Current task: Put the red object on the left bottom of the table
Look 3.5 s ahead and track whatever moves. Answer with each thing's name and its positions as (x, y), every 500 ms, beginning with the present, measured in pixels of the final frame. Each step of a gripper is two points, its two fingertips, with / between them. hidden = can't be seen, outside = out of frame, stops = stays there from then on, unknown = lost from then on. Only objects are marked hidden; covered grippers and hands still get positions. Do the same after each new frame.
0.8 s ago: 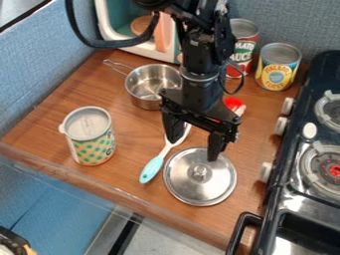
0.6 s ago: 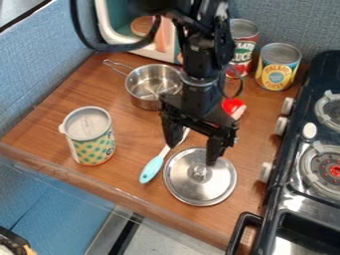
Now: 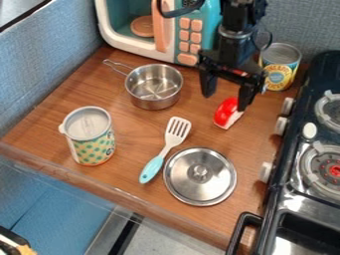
red and white toy sushi: (229, 113) (229, 113) (227, 112) (199, 75) (129, 65) (95, 82) (74, 96) (74, 108)
black robot gripper: (207, 97)/(241, 111) (214, 96)/(244, 110) (215, 110)/(238, 122) (187, 72)/(211, 84) (117, 65)/(142, 74) (84, 82)/(107, 91) (64, 97)/(86, 106) (65, 108)/(87, 115)

